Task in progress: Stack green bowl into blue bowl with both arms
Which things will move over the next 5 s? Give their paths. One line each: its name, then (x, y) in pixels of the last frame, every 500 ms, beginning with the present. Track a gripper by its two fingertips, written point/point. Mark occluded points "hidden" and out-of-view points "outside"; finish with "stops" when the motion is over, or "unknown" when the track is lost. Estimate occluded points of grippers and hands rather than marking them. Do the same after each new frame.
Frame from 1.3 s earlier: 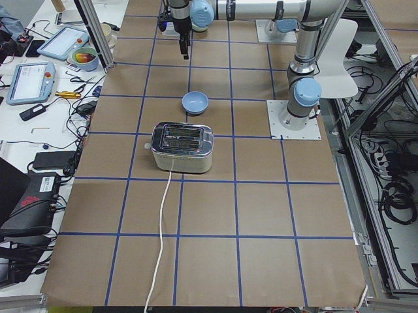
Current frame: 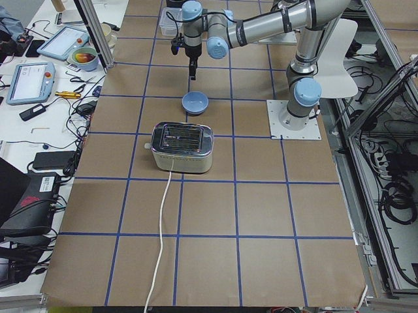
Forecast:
blue bowl: (195, 102) (195, 102) (191, 100) (186, 94) (187, 73) (189, 62) stops
green bowl: (199, 23) (199, 23) (199, 23) (199, 23) hidden hidden hidden hidden hidden (191, 45) (192, 52)
left gripper: (193, 80)/(193, 76) (193, 93)/(193, 88) (191, 95)/(191, 91) (187, 86)/(187, 83) (188, 65)/(188, 63) (187, 54)/(187, 51) (185, 50)/(185, 46) (185, 51)/(185, 47) (186, 52)/(186, 48) (188, 53)/(188, 50) (189, 53)/(189, 50)
right gripper: outside outside outside (199, 16)/(199, 12) (199, 17)/(199, 14) (198, 17)/(198, 14) (196, 16)/(196, 13) (194, 22)/(194, 20) (192, 31)/(192, 28) (190, 39)/(190, 36) (191, 45)/(191, 42)

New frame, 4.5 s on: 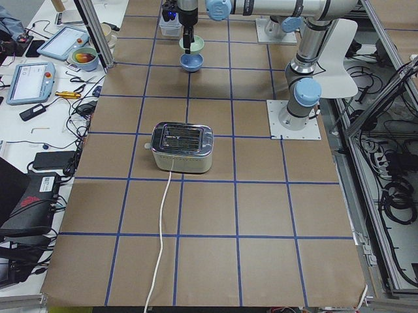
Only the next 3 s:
green bowl: (191, 45) (192, 52) (192, 56) stops
right gripper: (190, 38)/(190, 36) (191, 45)/(191, 42) (190, 48)/(190, 45) stops

